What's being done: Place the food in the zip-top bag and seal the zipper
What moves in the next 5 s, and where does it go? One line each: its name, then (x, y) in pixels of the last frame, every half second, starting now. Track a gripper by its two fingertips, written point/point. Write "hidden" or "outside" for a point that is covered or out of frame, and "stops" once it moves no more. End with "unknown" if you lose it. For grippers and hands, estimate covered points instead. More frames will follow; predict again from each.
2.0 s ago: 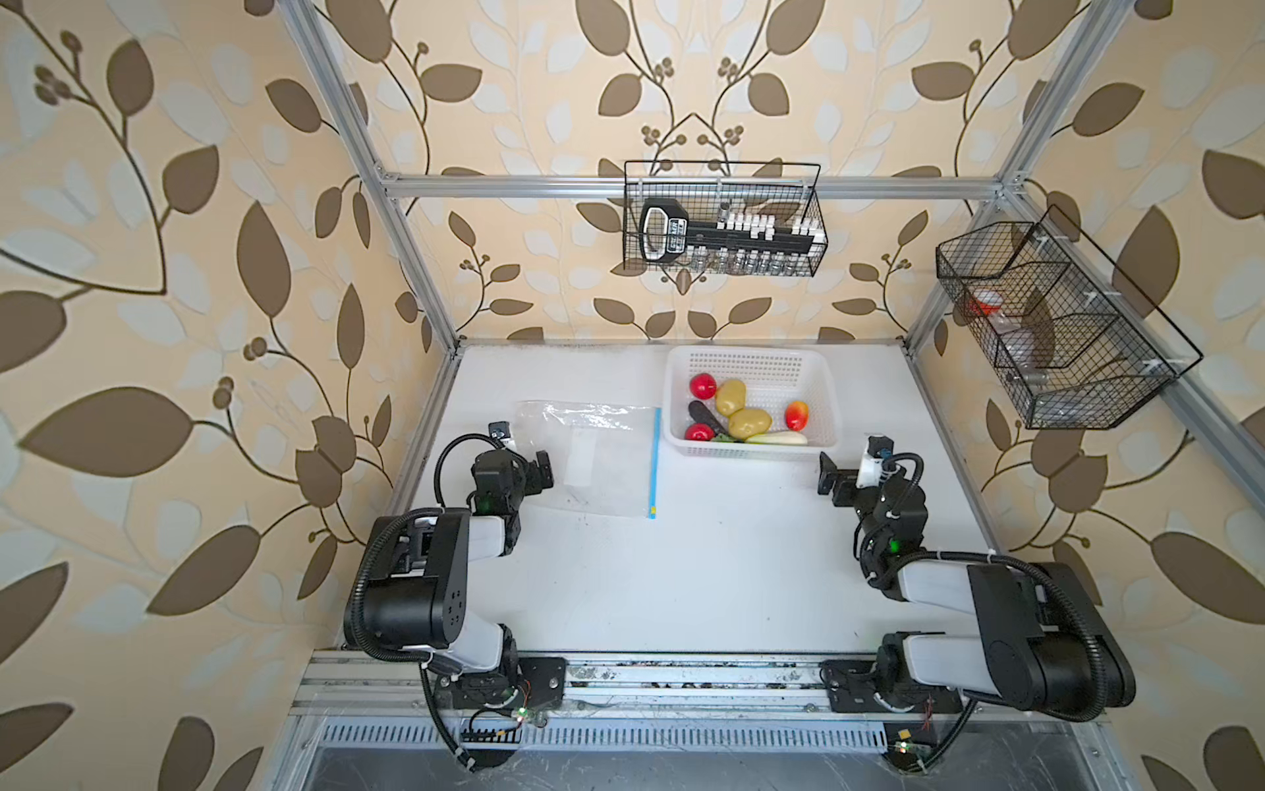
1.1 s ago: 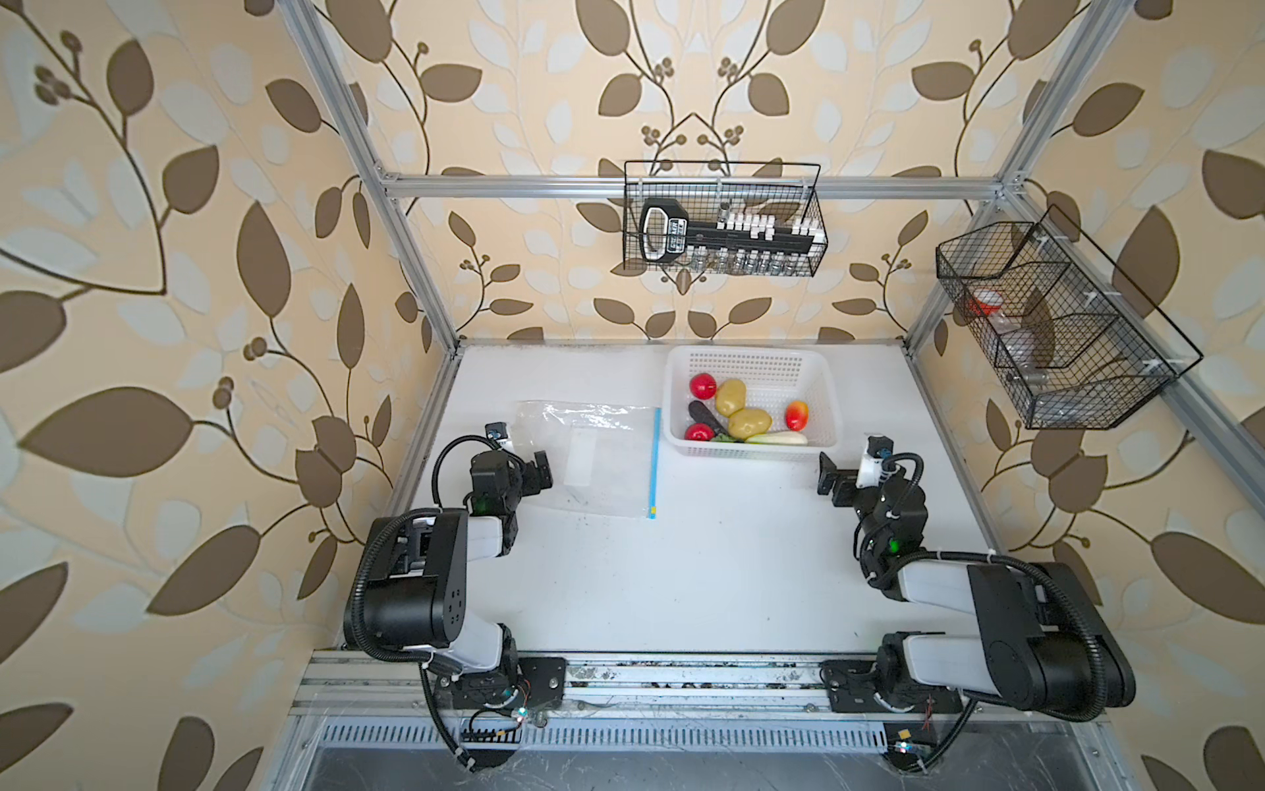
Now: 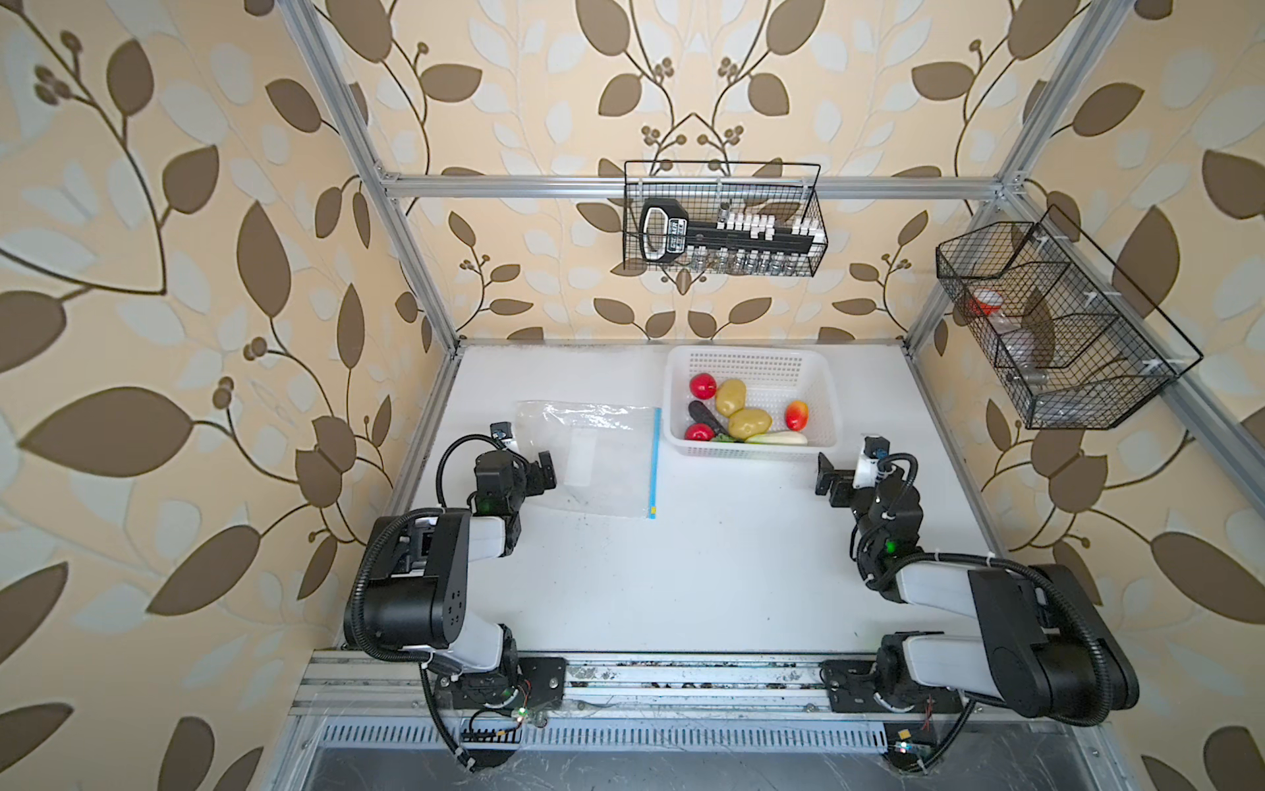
clear zip-top bag with blue zipper: (583, 459) (583, 459) (583, 459) (583, 459) (583, 458) (582, 458) (581, 457) (568, 453) (541, 447) stops
robot's left gripper: (501, 462)/(546, 455) (497, 391)/(546, 384) (555, 422)/(603, 429) (603, 449)/(648, 465) (617, 461)/(659, 479) (619, 459)/(659, 480) (617, 447)/(655, 468) (611, 447)/(641, 464) (605, 455)/(614, 459) (605, 459)/(605, 460) (598, 447)/(598, 447)
robot's right gripper: (821, 456)/(871, 456) (847, 433)/(901, 444) (840, 438)/(892, 450) (835, 447)/(886, 459) (839, 439)/(890, 453) (838, 437)/(889, 451) (835, 436)/(885, 451) (829, 435)/(879, 450) (825, 435)/(874, 449) (822, 434)/(871, 447) (813, 426)/(863, 437)

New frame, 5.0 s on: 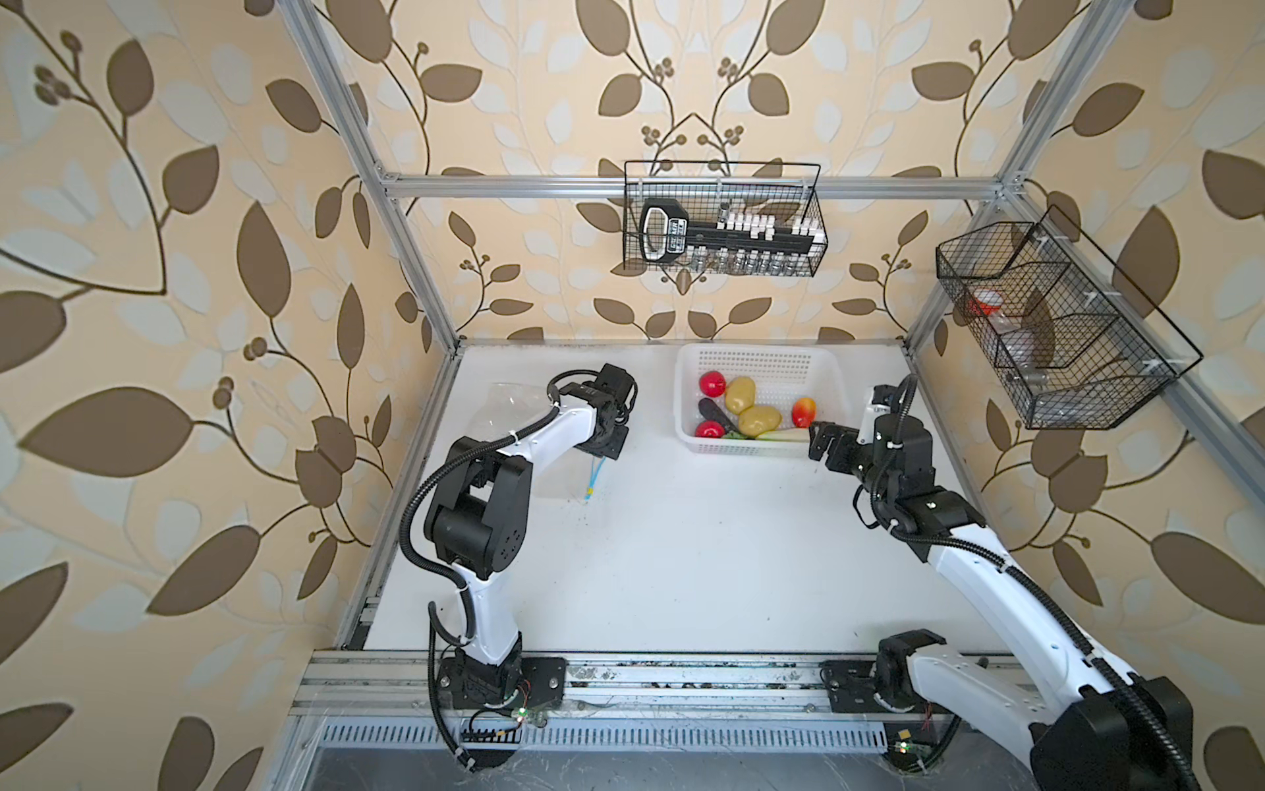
clear zip-top bag with blue zipper: (538, 439) (526, 427) (532, 411) (543, 413) (547, 413) (551, 419) (553, 421) (553, 423) (552, 425) stops
robot's left gripper: (598, 446)/(599, 446) (580, 433)/(581, 433) (584, 409)/(585, 409) (589, 417)/(590, 417) (593, 415)/(594, 415) (593, 422)/(594, 422) (592, 425)/(593, 425) stops
robot's right gripper: (812, 426)/(861, 436) (784, 425)/(833, 430) (766, 410)/(813, 414) (734, 390)/(778, 392) (714, 363)/(757, 369) (698, 366)/(737, 376) (694, 377)/(732, 390) (698, 379)/(732, 392) (701, 378)/(725, 390) (703, 379)/(722, 390) (714, 369)/(732, 381)

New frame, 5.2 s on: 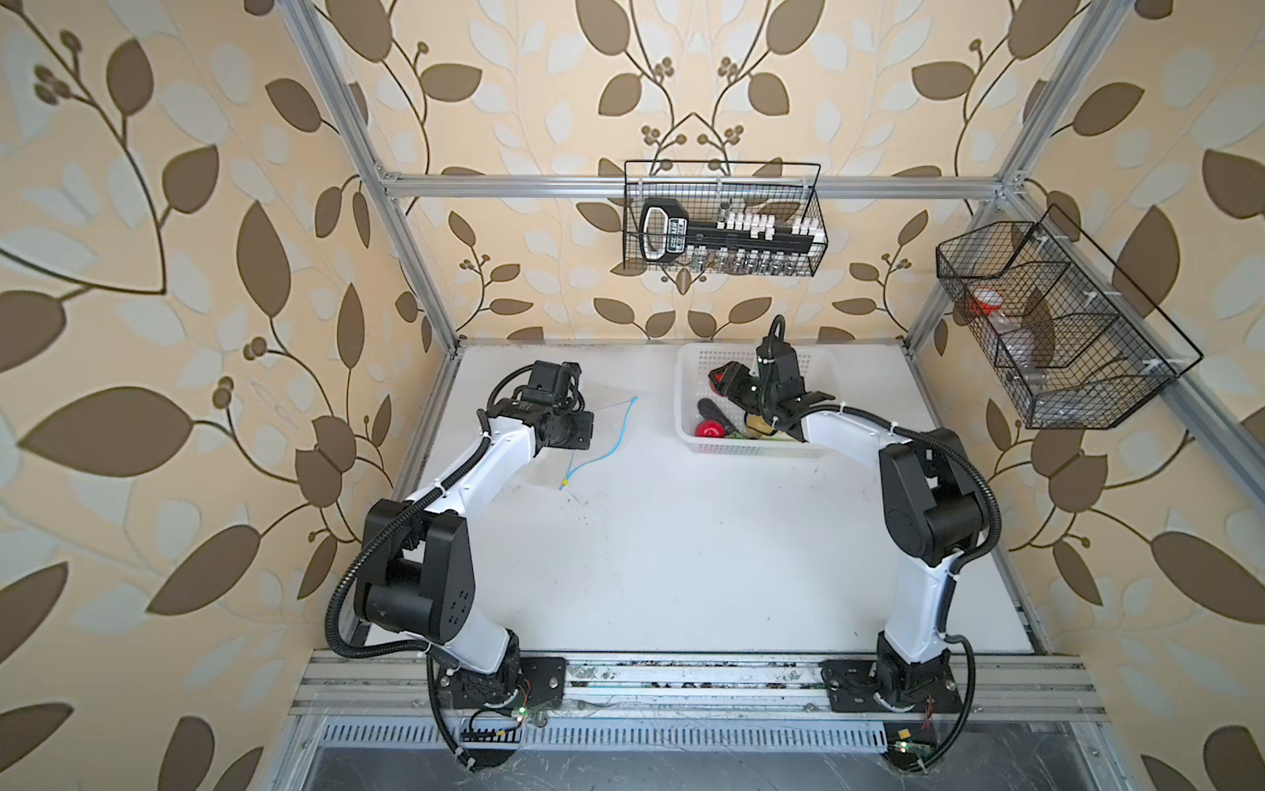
red apple: (721, 380) (708, 392) (687, 400) (664, 409) (641, 426) (626, 430) (615, 422) (630, 429) (607, 415) (573, 431) (555, 432)
robot's left gripper: (580, 432)/(581, 432) (583, 433)/(583, 433) (583, 431)/(584, 431) (583, 432)/(584, 432) (592, 436)/(592, 436) (593, 430)/(594, 430) (593, 429)/(594, 429) (588, 410)/(589, 410) (587, 403)/(588, 403) (586, 407)/(587, 407) (585, 413)/(586, 413)
robot's right gripper: (712, 375)/(730, 387) (697, 386)/(716, 396) (676, 396)/(697, 401) (651, 407)/(672, 407) (630, 423)/(651, 420) (612, 433)/(633, 429) (602, 422)/(625, 419) (618, 431)/(642, 429) (596, 417)/(621, 414) (582, 420)/(619, 413) (595, 424)/(637, 415)

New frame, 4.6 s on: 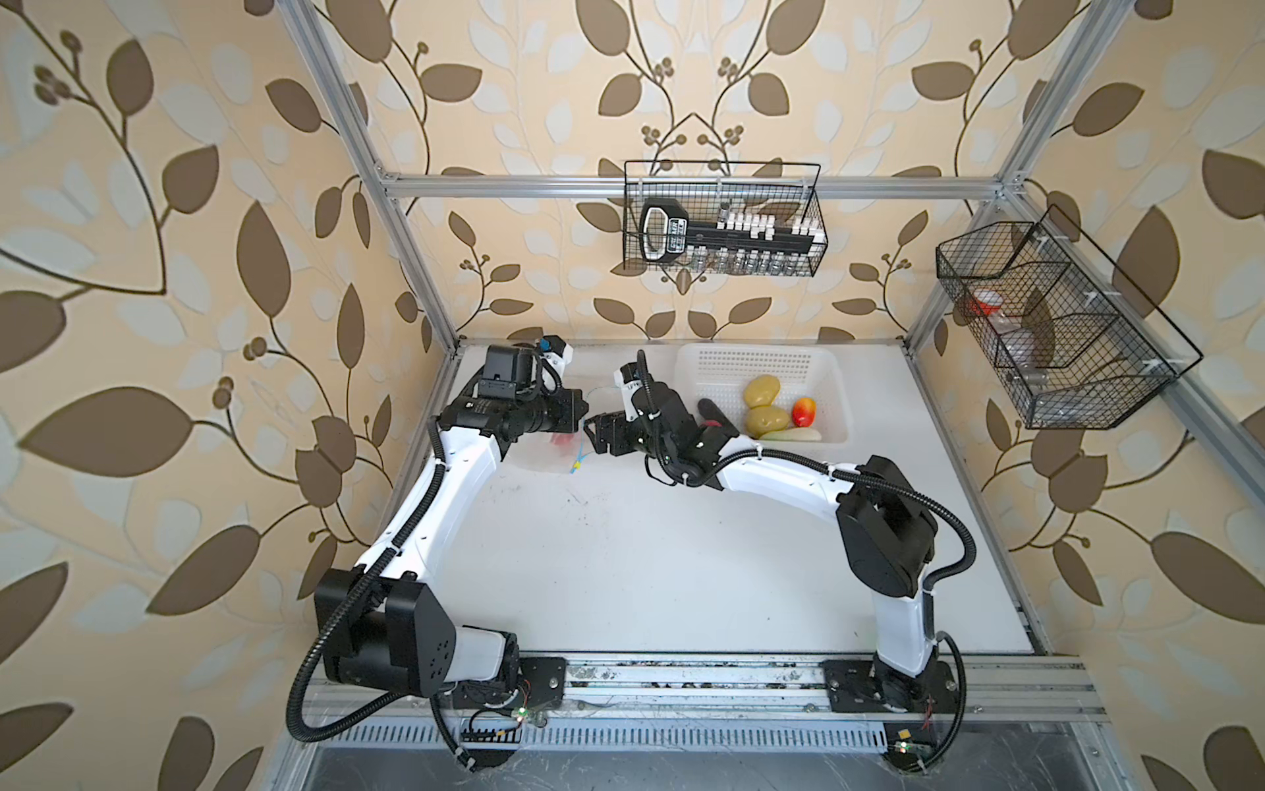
clear zip-top bag with blue zipper: (557, 419) (551, 422) (544, 424) (542, 429) (542, 429) stops
red apple: (563, 433) (553, 432) (542, 431) (536, 434) (534, 435) stops
robot's left gripper: (586, 408)/(587, 408) (584, 412)/(585, 412) (566, 409)/(567, 409) (558, 414)/(559, 414) (560, 413)/(560, 413) (561, 413)/(561, 413) (560, 419)/(561, 419) (560, 424)/(560, 424) stops
robot's right gripper: (585, 424)/(621, 417) (599, 420)/(641, 411) (647, 401)/(692, 403) (680, 398)/(720, 410) (706, 403)/(749, 415) (721, 389)/(766, 402) (733, 394)/(777, 407) (764, 385)/(803, 404) (751, 379)/(787, 397) (748, 383)/(773, 397) (753, 378)/(775, 391)

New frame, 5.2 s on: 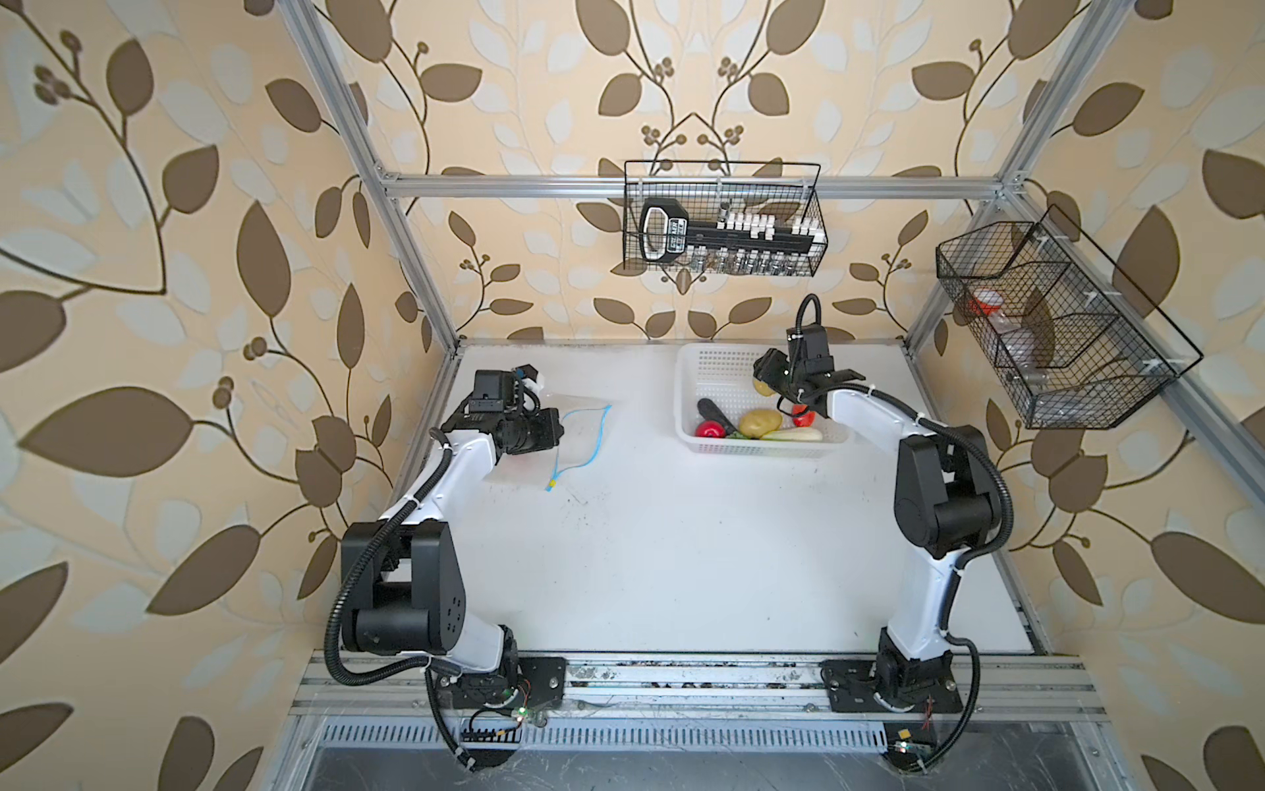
red apple: (526, 441) (527, 445) (528, 447) (529, 447) (532, 447) (534, 447) (536, 447) (542, 447) (551, 451) stops
small yellow potato: (767, 380) (762, 383) (750, 386) (728, 386) (710, 383) (683, 394) (658, 411) (638, 427) (625, 431) (614, 436) (603, 440)
robot's right gripper: (758, 365)/(780, 379) (758, 380)/(778, 396) (740, 372)/(759, 386) (711, 379)/(731, 389) (692, 382)/(713, 387) (666, 394)/(689, 394) (639, 413)/(663, 410) (622, 429)/(645, 428) (608, 431)/(631, 431) (593, 414)/(616, 414) (589, 425)/(613, 426)

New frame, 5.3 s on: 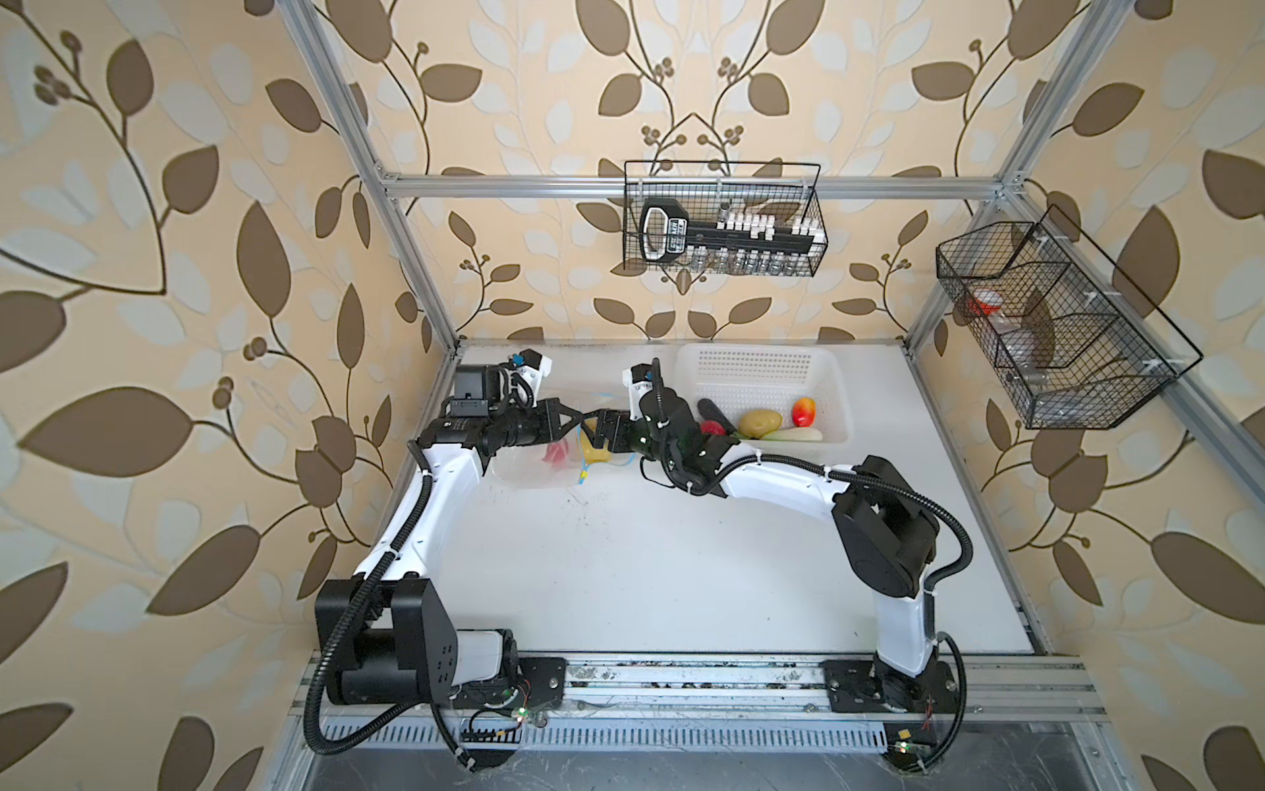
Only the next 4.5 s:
red apple: (555, 451) (530, 468) (528, 469) (524, 467) (520, 465) stops
small yellow potato: (597, 443) (560, 454) (557, 455) (554, 453) (550, 451) stops
robot's right gripper: (580, 419)/(613, 420) (585, 421)/(624, 421) (603, 406)/(643, 407) (649, 396)/(693, 403) (688, 393)/(733, 404) (725, 391)/(771, 406) (754, 392)/(799, 410) (772, 401)/(816, 421) (783, 400)/(826, 419) (780, 394)/(823, 412)

